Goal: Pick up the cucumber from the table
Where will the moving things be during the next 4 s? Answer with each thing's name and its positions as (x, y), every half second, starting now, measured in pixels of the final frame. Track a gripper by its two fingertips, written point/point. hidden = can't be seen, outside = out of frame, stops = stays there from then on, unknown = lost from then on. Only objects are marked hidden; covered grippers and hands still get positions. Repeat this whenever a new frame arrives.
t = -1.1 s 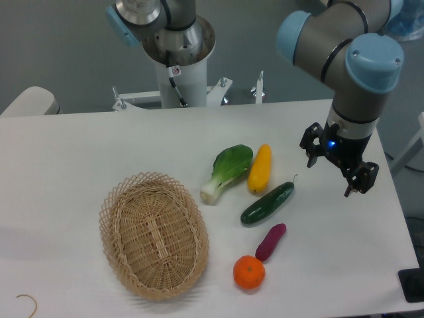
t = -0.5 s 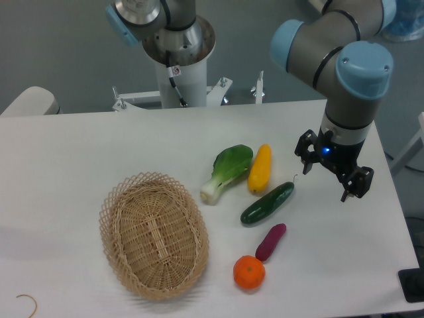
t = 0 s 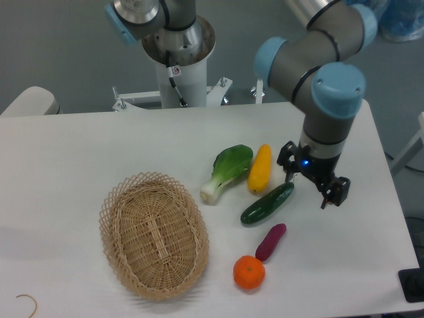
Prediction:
dark green cucumber: (268, 203) (268, 203) (268, 203) (268, 203) (268, 203) (270, 207) (280, 202) (290, 197) (290, 189)
gripper: (323, 205)/(290, 180) (307, 212)/(273, 194) (292, 210)/(261, 192) (285, 210)/(255, 193) (282, 214)/(253, 196) (276, 214)/(260, 204) (276, 212)/(267, 206) (295, 204)/(285, 197) (291, 193)/(280, 184)

